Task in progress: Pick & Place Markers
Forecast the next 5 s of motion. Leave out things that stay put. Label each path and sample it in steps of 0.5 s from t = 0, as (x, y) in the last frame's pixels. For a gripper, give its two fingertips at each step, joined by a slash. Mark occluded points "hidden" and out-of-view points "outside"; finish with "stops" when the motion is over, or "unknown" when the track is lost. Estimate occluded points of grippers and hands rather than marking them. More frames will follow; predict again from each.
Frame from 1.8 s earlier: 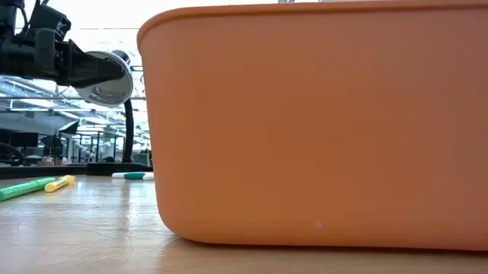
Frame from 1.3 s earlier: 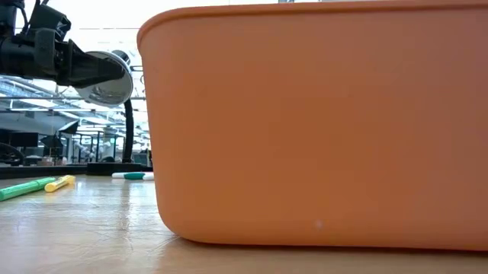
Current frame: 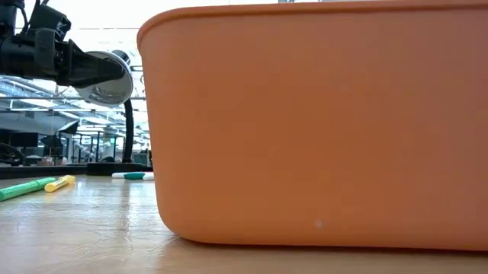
robot's right gripper: (409, 5)/(406, 31) (409, 5)/(406, 31) (409, 5)/(406, 31) (409, 5)/(406, 31) (409, 5)/(406, 31) (395, 3)/(392, 28) (383, 41)/(378, 64) (386, 22)/(379, 46) (363, 77)/(377, 82) (392, 130)/(403, 123) (394, 144)/(408, 138)

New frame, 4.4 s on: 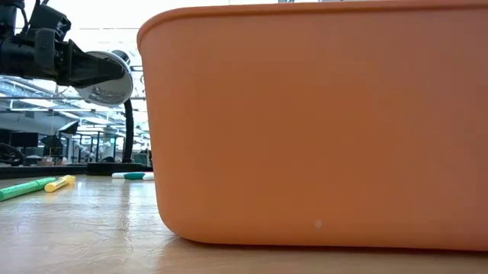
robot's right gripper: (381, 121)/(392, 115) (399, 141)/(413, 134) (403, 154)/(407, 152) (419, 161)/(419, 161) (419, 157)/(419, 157) (446, 158)/(446, 158) (459, 163)/(459, 163) (435, 153)/(439, 150) (416, 164)/(429, 158) (427, 172)/(440, 166) (431, 178)/(437, 176)

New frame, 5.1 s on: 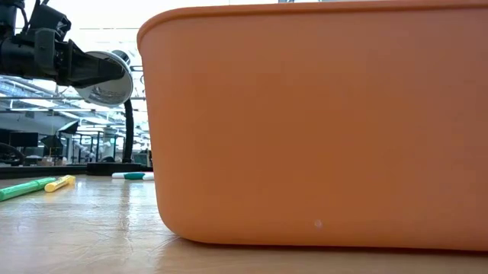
robot's right gripper: (433, 178)/(438, 176) (415, 154)/(419, 154) (348, 103)/(351, 104) (321, 68)/(321, 70) (322, 56)/(321, 58) (308, 68)/(308, 68) (281, 59)/(283, 59) (262, 81)/(262, 80) (267, 119)/(267, 119) (282, 116)/(284, 115) (350, 105)/(356, 103)

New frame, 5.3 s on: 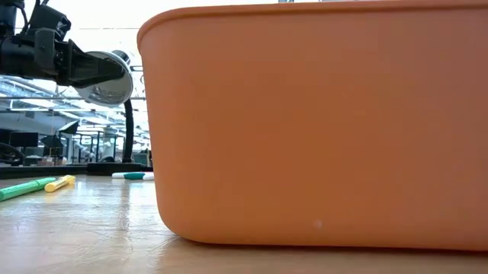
robot's right gripper: (370, 126)/(378, 124) (375, 143)/(385, 140) (385, 165)/(394, 162) (386, 173)/(395, 170) (386, 173)/(393, 171) (386, 173)/(391, 171) (387, 173)/(391, 171) (386, 172)/(390, 171) (364, 143)/(368, 143) (341, 124)/(344, 125) (332, 119)/(333, 120)

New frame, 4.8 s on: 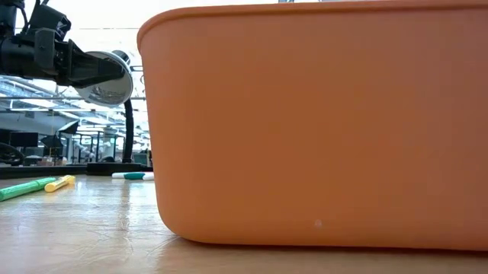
robot's right gripper: (334, 120)/(335, 121) (325, 113)/(326, 114) (304, 88)/(304, 89) (296, 83)/(296, 84) (266, 101)/(266, 102) (264, 128)/(265, 129) (264, 129)/(265, 130) (263, 129)/(264, 130) (320, 111)/(322, 112) (380, 135)/(389, 134) (409, 156)/(419, 155)

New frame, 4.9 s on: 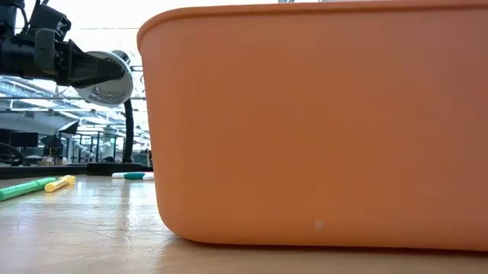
robot's right gripper: (408, 153)/(418, 152) (400, 159)/(410, 158) (409, 166)/(421, 165) (424, 179)/(436, 178) (404, 162)/(408, 162) (339, 98)/(341, 99) (290, 84)/(293, 85) (258, 120)/(260, 120) (259, 129)/(263, 129) (276, 113)/(281, 114) (358, 107)/(364, 107)

